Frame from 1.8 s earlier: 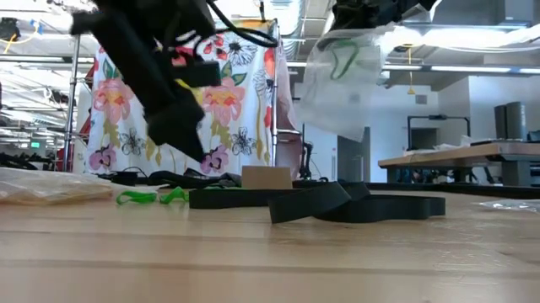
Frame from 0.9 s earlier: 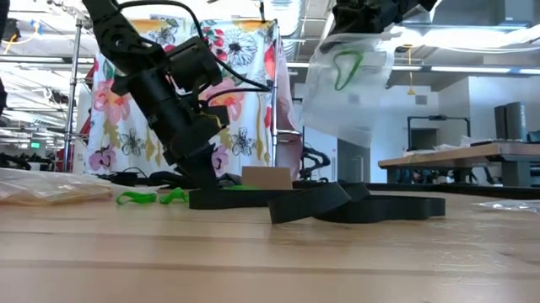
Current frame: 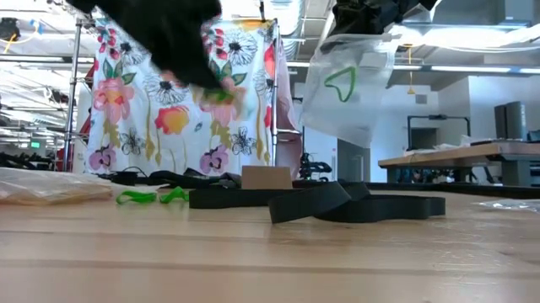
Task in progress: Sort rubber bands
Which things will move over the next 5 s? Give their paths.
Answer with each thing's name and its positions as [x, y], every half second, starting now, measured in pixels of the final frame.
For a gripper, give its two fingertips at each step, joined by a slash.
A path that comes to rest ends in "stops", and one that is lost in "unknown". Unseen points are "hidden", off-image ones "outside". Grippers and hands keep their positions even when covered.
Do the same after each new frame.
clear plastic bag: [348, 88] [337, 109] [326, 115] [314, 120] [295, 109] [293, 108] [283, 99] [274, 91] [277, 91] [295, 102] [294, 100]
green rubber band: [340, 84] [330, 107] [312, 117] [294, 126] [291, 125] [292, 126] [277, 122] [263, 118] [264, 123] [282, 136] [282, 134]
green rubber band: [219, 96] [263, 7] [279, 33] [294, 59] [278, 78] [278, 78] [250, 120] [223, 162] [207, 188] stops
robot's left gripper: [227, 105]/[227, 105] outside [285, 11]/[285, 11] [299, 60]/[299, 60] [290, 81]/[290, 81] [293, 76]/[293, 75] [292, 50]/[299, 44] outside [207, 21]/[209, 15] [187, 93]/[188, 92] [205, 169]/[202, 174]
robot's right gripper: [320, 49]/[320, 49] [305, 63]/[305, 63] [278, 75]/[278, 75] [272, 62]/[272, 62] [270, 58]/[270, 58] [270, 57]/[270, 57] [267, 51]/[267, 51] [269, 47]/[269, 47] [301, 63]/[301, 63] [312, 74]/[312, 74] [312, 75]/[312, 75]

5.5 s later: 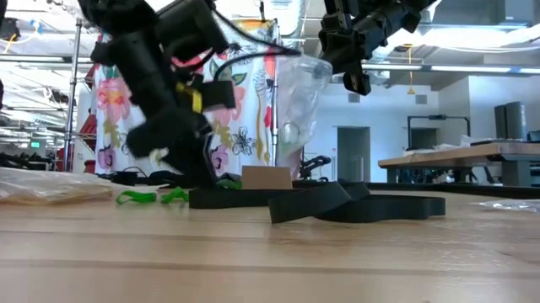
green rubber band: [219, 185] [265, 54] [281, 28] [297, 35] [311, 50] [301, 93] [294, 127] [295, 129] stops
green rubber band: [175, 196] [175, 196] [175, 196] [175, 196] [175, 196] [175, 196] [175, 196] [176, 195] [194, 165] [279, 17] [299, 30]
robot's left gripper: [215, 192]/[214, 194] [262, 62]/[262, 62] [287, 22]/[287, 22] [303, 36]/[303, 36] [308, 41]/[311, 37] [264, 32]/[269, 24] [183, 141]/[185, 138] [169, 206]/[172, 209] [201, 155]/[201, 155] [287, 10]/[287, 10] [309, 26]/[309, 26]

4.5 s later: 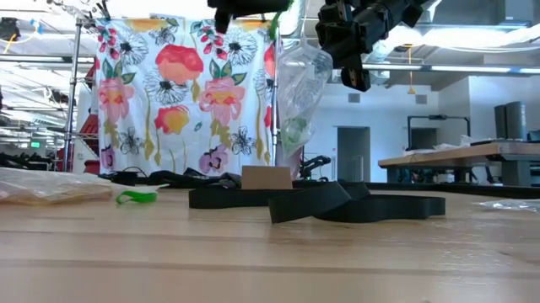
green rubber band: [294, 132] [295, 134] [296, 135] [298, 138] stops
green rubber band: [279, 17] [299, 30] [304, 44] [304, 90] [302, 122] [300, 127] [300, 127] [300, 128] [301, 128] [301, 128] [297, 125]
green rubber band: [136, 198] [136, 198] [136, 198] [136, 198] [136, 198] [141, 198] [170, 157] [283, 53] [296, 44] [299, 35] [300, 66]
robot's left gripper: [287, 10]/[287, 10] [309, 26]/[309, 26] [308, 30]/[308, 28] [290, 41]/[295, 33] [179, 103]/[179, 95] [133, 202]/[132, 208] [135, 193]/[135, 193] [274, 39]/[274, 39] [301, 29]/[301, 29] [303, 26]/[303, 26] [304, 55]/[307, 52]

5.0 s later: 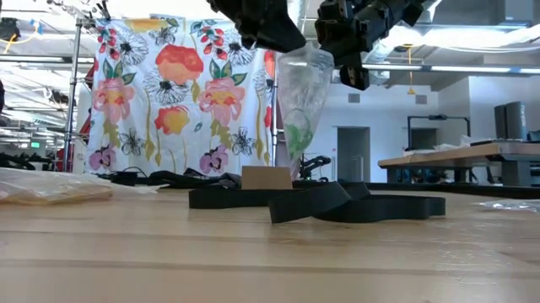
green rubber band: [296, 141] [298, 141] [298, 140] [313, 145] [316, 148] [305, 145] [303, 146] [300, 145] stops
green rubber band: [300, 137] [301, 138] [300, 137] [314, 142] [317, 145] [307, 142] [306, 143] [302, 141] stops
green rubber band: [297, 125] [299, 128] [299, 128] [311, 135] [313, 137] [303, 132] [301, 134] [298, 133] stops
green rubber band: [300, 66] [300, 105] [299, 127] [311, 134] [313, 136] [303, 131] [301, 133] [297, 132] stops
green rubber band: hidden hidden hidden hidden hidden [236, 115] [264, 44] [286, 37] [299, 57] [306, 87] [305, 122]
robot's left gripper: [304, 55]/[307, 52] [276, 27]/[278, 18] [219, 108]/[221, 110] [225, 179]/[228, 181] [224, 193]/[225, 194] [229, 136]/[229, 136] [272, 2]/[272, 2] [293, 39]/[293, 39] [291, 44]/[292, 43] [287, 51]/[294, 41] [248, 51]/[250, 34]
robot's right gripper: [310, 66]/[310, 66] [310, 66]/[310, 66] [309, 66]/[309, 66] [308, 65]/[308, 65] [308, 65]/[308, 65] [308, 65]/[308, 65] [308, 65]/[308, 65] [302, 59]/[302, 59] stops

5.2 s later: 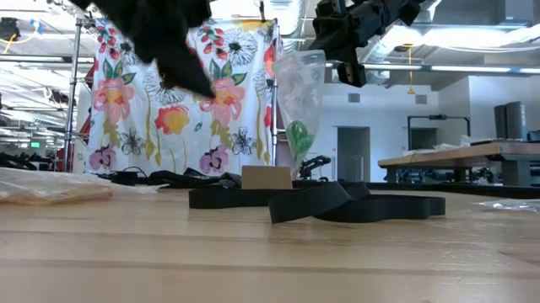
green rubber band: hidden hidden hidden hidden [289, 205] [283, 194] [278, 147] [272, 76] [289, 4] [289, 40] [289, 47]
robot's left gripper: [215, 95]/[211, 82] [271, 113]/[255, 91] [288, 182]/[272, 186] [297, 178]/[281, 180] [290, 211]/[273, 218] [279, 204]/[278, 204] [256, 157]/[256, 157] [227, 96]/[227, 96] outside [295, 27]/[295, 27] [295, 31]/[295, 31]

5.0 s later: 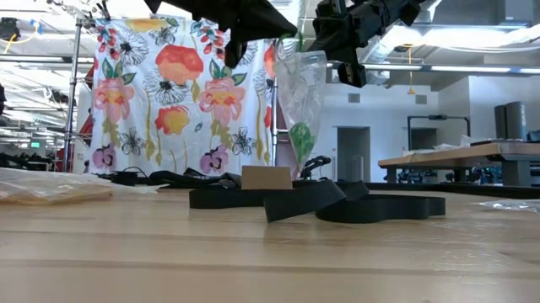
green rubber band: [289, 47] [289, 49] [304, 135] [304, 135] [305, 136] hidden hidden hidden [301, 129] [304, 134] [305, 136]
green rubber band: hidden hidden hidden hidden hidden hidden hidden hidden [325, 90] hidden [294, 44]
robot's left gripper: [295, 31]/[295, 31] [292, 41]/[297, 24] [296, 30]/[301, 8] outside [324, 93]/[323, 87] [340, 161]/[351, 159] [339, 198]/[351, 204] [349, 196]/[350, 196] [305, 29]/[305, 29] [283, 3]/[283, 3] [300, 65]/[300, 65]

